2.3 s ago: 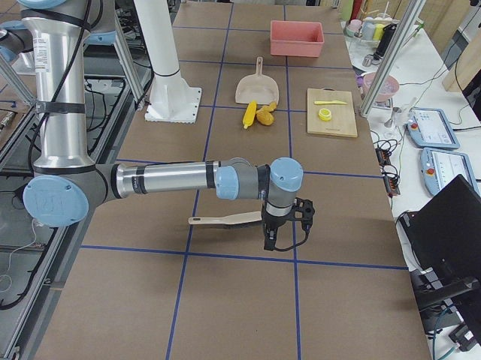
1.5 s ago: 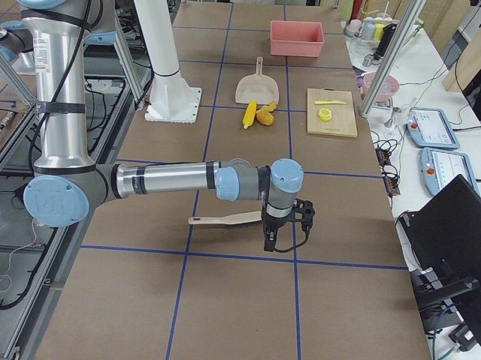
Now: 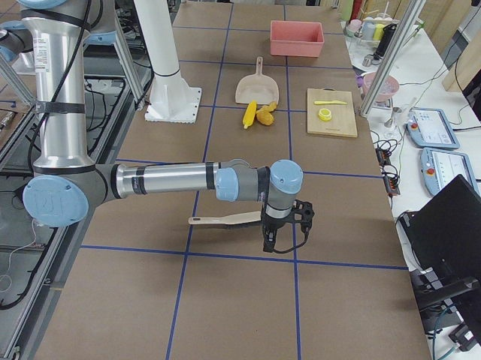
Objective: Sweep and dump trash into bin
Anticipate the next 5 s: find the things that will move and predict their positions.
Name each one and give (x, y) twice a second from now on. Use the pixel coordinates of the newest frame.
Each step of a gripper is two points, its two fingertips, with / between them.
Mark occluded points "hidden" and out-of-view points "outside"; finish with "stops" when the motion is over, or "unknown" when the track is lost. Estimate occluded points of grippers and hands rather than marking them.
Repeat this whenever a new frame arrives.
robot's left gripper: outside/(258, 3) outside/(265, 5) (279, 13)/(271, 18) (283, 23)/(273, 27) (282, 32)/(269, 35) (278, 41)/(263, 42) (276, 42)/(260, 43) (274, 45)/(258, 45) (265, 56)/(250, 55) (260, 67)/(245, 66) (261, 68)/(246, 68)
robot's right gripper: (269, 224)/(267, 248) (269, 224)/(267, 248) (270, 222)/(267, 246) (270, 219)/(268, 244) (267, 213)/(265, 237) (241, 206)/(236, 230) (216, 203)/(213, 227) (207, 207)/(207, 229) (205, 211)/(205, 234) (202, 216)/(204, 236) (204, 216)/(205, 233)

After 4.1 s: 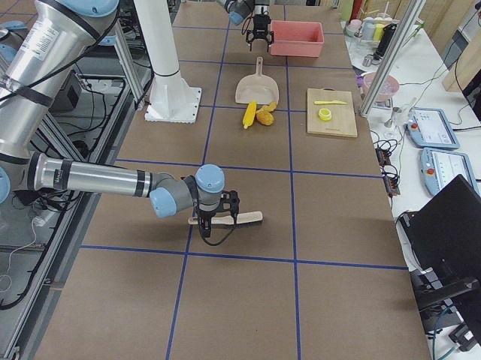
beige hand brush with black bristles: (229, 220) (229, 220) (229, 220) (230, 210) (231, 189) (232, 162) (235, 138) (239, 126) (240, 118) (242, 110) (243, 102)
yellow toy corn cob: (250, 114) (250, 114) (250, 114) (250, 114) (250, 114) (250, 114) (250, 114) (250, 112) (253, 106) (255, 99) (258, 92)
brown toy potato: (265, 118) (265, 118) (265, 118) (265, 118) (265, 118) (265, 118) (265, 118) (265, 117) (266, 113) (268, 109) (269, 106)
orange toy ginger root: (268, 109) (268, 109) (268, 109) (268, 109) (268, 109) (268, 109) (268, 109) (268, 108) (271, 106) (273, 104) (276, 102)
robot's left gripper: (262, 59)/(247, 59) (260, 67)/(245, 67) (262, 69)/(247, 68) (264, 72)/(249, 72) (263, 74)/(249, 74) (261, 77)/(247, 76) stops
robot's right gripper: (204, 211)/(205, 233) (202, 216)/(204, 237) (204, 217)/(205, 231) (205, 215)/(205, 221) (206, 187)/(207, 193) (210, 158)/(209, 163) (212, 134)/(212, 138) (217, 123)/(217, 126) (223, 115)/(222, 119) (225, 105)/(224, 108) (223, 98)/(222, 102)

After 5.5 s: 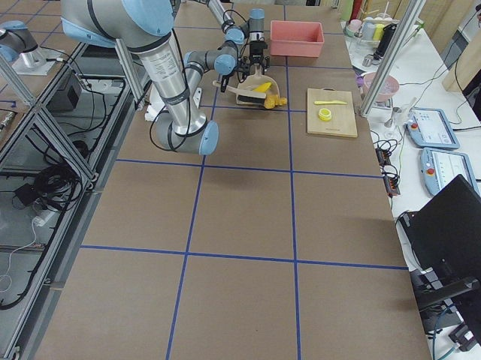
beige hand brush with black bristles: (242, 94) (239, 94) (238, 95) (249, 99) (259, 103) (265, 105) (265, 104) (258, 98) (254, 92) stops
brown toy potato: (269, 103) (268, 103) (267, 104) (267, 104) (266, 103) (265, 100) (264, 98) (262, 97) stops
robot's right gripper: (223, 89)/(222, 93) (217, 87)/(216, 90) (216, 92)/(216, 96) (227, 102)/(228, 105) (243, 110)/(244, 113) (251, 112)/(252, 115) (244, 110)/(246, 113) (238, 101)/(240, 105) (234, 96)/(235, 99) (232, 92)/(233, 96) (234, 89)/(235, 92)

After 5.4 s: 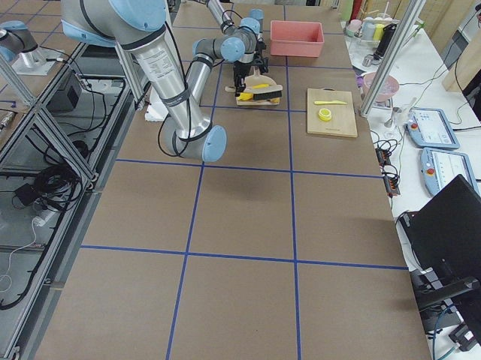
beige hand brush with black bristles: (256, 92) (263, 105) (263, 147) (259, 180) (252, 202) (248, 213) (246, 216) (244, 219) (243, 220) (241, 220) (238, 221)
beige dustpan: (257, 86) (257, 86) (257, 87) (258, 85) (261, 82) (269, 74) (281, 64) (290, 55) (297, 45) (301, 41) (304, 39)
yellow toy corn cob: (253, 92) (253, 92) (253, 92) (254, 89) (254, 86) (262, 78) (275, 67) (284, 58) (291, 49) (296, 45) (300, 44)
brown toy potato: (259, 96) (259, 96) (259, 96) (261, 94) (263, 89) (272, 80) (286, 66) (295, 55) (303, 45) (308, 40) (311, 38)
orange toy ginger root: (271, 96) (271, 95) (272, 95) (273, 93) (276, 88) (286, 77) (300, 62) (309, 50) (317, 39) (321, 34) (324, 31)
robot's left gripper: (259, 81)/(246, 81) (257, 81)/(247, 81) (255, 82)/(249, 82) (255, 82)/(249, 82) (254, 78)/(249, 78) (262, 70)/(256, 71) (272, 60)/(267, 62) (277, 53)/(272, 55) (283, 46)/(278, 48) (289, 40)/(284, 43) (289, 41)/(285, 44)
robot's right gripper: (235, 93)/(236, 97) (244, 119)/(245, 123) (239, 156)/(240, 160) (229, 182)/(228, 187) (223, 203)/(222, 208) (222, 210)/(221, 216) (222, 214)/(221, 220) (218, 216)/(218, 222) (217, 217)/(217, 222) (217, 217)/(217, 224) (218, 209)/(217, 227)

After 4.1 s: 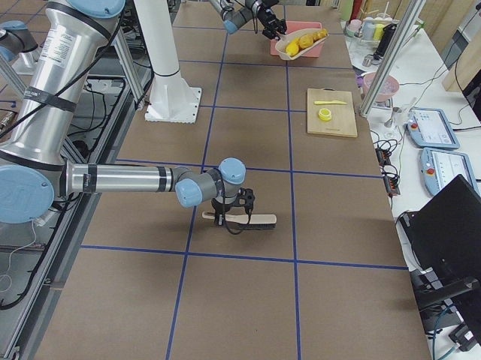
beige dustpan: (299, 42) (302, 40) (305, 39) (306, 35) (303, 26) (300, 17) (297, 12) (294, 18) (293, 19) (294, 17) (297, 11)
yellow toy corn cob: (294, 47) (297, 45) (300, 43) (303, 42) hidden hidden hidden hidden hidden (295, 35) (294, 35)
orange toy ginger root: (319, 35) (322, 33) (324, 31) (326, 29) hidden hidden hidden (307, 26) hidden hidden hidden
robot's left gripper: (285, 44)/(280, 46) (289, 40)/(284, 43) (290, 41)/(285, 44) (292, 39)/(288, 42) (291, 36)/(289, 37) (284, 28)/(283, 28) (276, 21)/(277, 18) (273, 23)/(276, 18) (273, 22)/(277, 18) (274, 22)/(277, 17) (277, 13)/(279, 7)
robot's right gripper: (217, 217)/(217, 223) (217, 215)/(217, 225) (219, 206)/(218, 226) (226, 212)/(228, 235) (244, 223)/(245, 246) (248, 225)/(246, 249) (248, 218)/(246, 243) stops

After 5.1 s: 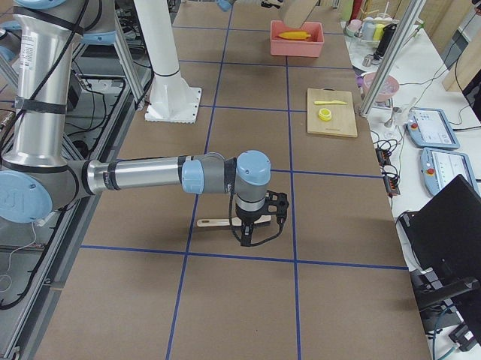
beige dustpan: (298, 10) (298, 8) (299, 7) (298, 8) (296, 15) (293, 25) (290, 35) (272, 63) (264, 76) (259, 85) (260, 88)
robot's left gripper: (277, 12)/(279, 7) (276, 13)/(279, 8) (278, 15)/(278, 11) (279, 16)/(277, 15) (281, 17)/(277, 20) (284, 19)/(280, 23) (280, 31)/(276, 35) (268, 56)/(262, 57) (260, 74)/(255, 74) (259, 77)/(254, 77) (261, 79)/(255, 79)

